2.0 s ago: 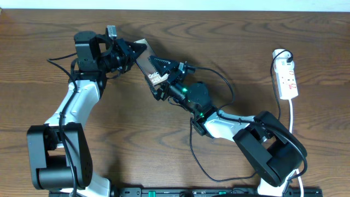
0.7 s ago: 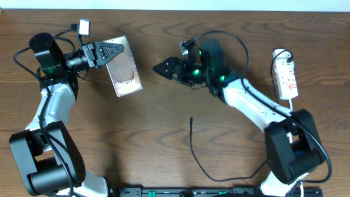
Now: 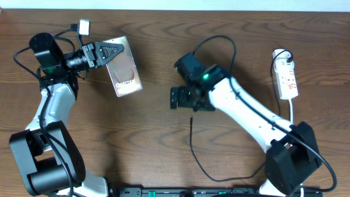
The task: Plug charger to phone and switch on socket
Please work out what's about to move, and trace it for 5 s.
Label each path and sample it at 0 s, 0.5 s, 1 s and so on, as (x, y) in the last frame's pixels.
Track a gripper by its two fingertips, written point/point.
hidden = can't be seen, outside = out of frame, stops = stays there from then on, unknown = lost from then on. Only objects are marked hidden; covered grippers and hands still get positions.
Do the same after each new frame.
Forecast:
black charger cable: (244, 132) (244, 132) (244, 132) (244, 132) (244, 132) (244, 132) (242, 132) (239, 132) (232, 134) (237, 137) (249, 137)
robot's right gripper: (174, 104)/(200, 106) (179, 114)/(204, 118) (181, 120)/(201, 124) (183, 122)/(199, 125) (185, 124)/(196, 126) (187, 124)/(194, 125) (190, 125)/(190, 125) (184, 125)/(184, 125) (154, 136)/(154, 136) (164, 137)/(164, 137) (191, 139)/(191, 139)

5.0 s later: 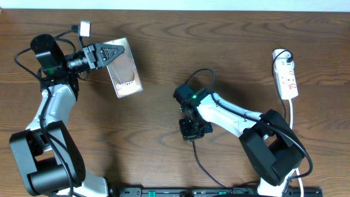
Galaxy smartphone: (123, 68) (123, 68) (123, 68) (123, 68) (123, 68) (123, 68) (123, 68) (123, 68) (124, 67) (131, 65) (137, 62)
black charger cable: (249, 137) (248, 137) (248, 138) (247, 138) (248, 139) (244, 138) (230, 133) (225, 129) (225, 123) (224, 120) (223, 117)
robot's left gripper: (123, 49)/(123, 49) (123, 49)/(123, 49) (123, 49)/(123, 49) (123, 49)/(123, 49) (123, 49)/(123, 49) (123, 49)/(123, 49) (123, 49)/(123, 49) (123, 49)/(123, 49) (123, 49)/(123, 49) (127, 47)/(127, 47) (136, 43)/(137, 43)
robot's right gripper: (191, 139)/(191, 139) (183, 140)/(190, 140) (183, 140)/(190, 139) (189, 141)/(189, 141) (191, 144)/(191, 144) (189, 145)/(189, 145) (147, 133)/(147, 133) (143, 128)/(143, 128) (144, 115)/(144, 115) (147, 102)/(147, 102) (147, 99)/(147, 99)

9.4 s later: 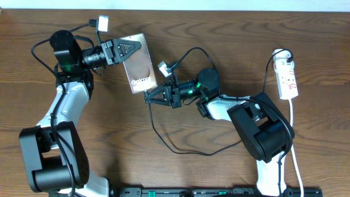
Galaxy smartphone: (138, 63) (138, 63) (138, 63) (139, 64) (141, 68) (131, 66) (116, 75) (106, 92) (106, 109) (108, 115) (111, 115)
black charger cable: (222, 117) (222, 117) (222, 117) (222, 117) (222, 117) (219, 115) (216, 117) (214, 121) (216, 126) (217, 128) (218, 129)
robot's left gripper: (140, 45)/(140, 45) (140, 45)/(140, 45) (140, 45)/(140, 45) (140, 45)/(140, 45) (144, 51)/(144, 51) (133, 49)/(133, 49) (102, 53)/(102, 52) (101, 83)/(101, 82) (97, 101)/(98, 100) (99, 105)/(100, 104) (99, 109)/(102, 104)
robot's right gripper: (146, 98)/(146, 98) (146, 98)/(146, 98) (146, 97)/(146, 97) (147, 96)/(146, 95) (149, 91)/(148, 80) (150, 90)/(149, 79) (154, 89)/(153, 80) stops

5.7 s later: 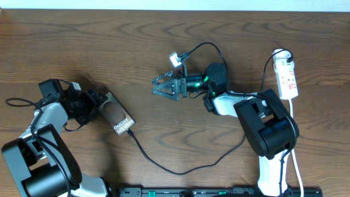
robot's left gripper: (96, 110)/(106, 97) (98, 106)/(110, 92) (98, 88)/(114, 81) (110, 84)/(128, 79) (113, 82)/(132, 78) (114, 84)/(132, 79) (114, 86)/(133, 80) stops
robot's right gripper: (154, 90)/(153, 82) (153, 91)/(156, 88) (172, 90)/(184, 94) (244, 64)/(266, 71) (308, 60)/(328, 74) (301, 58)/(319, 69) (282, 60)/(300, 67) (276, 63)/(294, 71) (276, 64)/(293, 73) (275, 62)/(292, 71) (275, 61)/(290, 70)

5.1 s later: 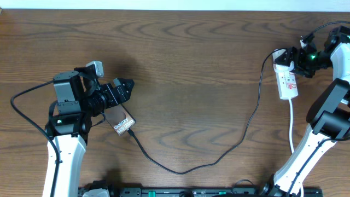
robot's left gripper: (115, 87)/(133, 81) (115, 88)/(133, 82) (115, 88)/(133, 82) (115, 88)/(133, 82) (115, 89)/(133, 83) (115, 90)/(133, 84) (104, 93)/(127, 89) (93, 105)/(118, 103) (85, 115)/(109, 109) stops
robot's right gripper: (275, 61)/(290, 70) (275, 62)/(289, 70) (275, 63)/(290, 72) (292, 56)/(314, 69) (301, 53)/(325, 69) stops

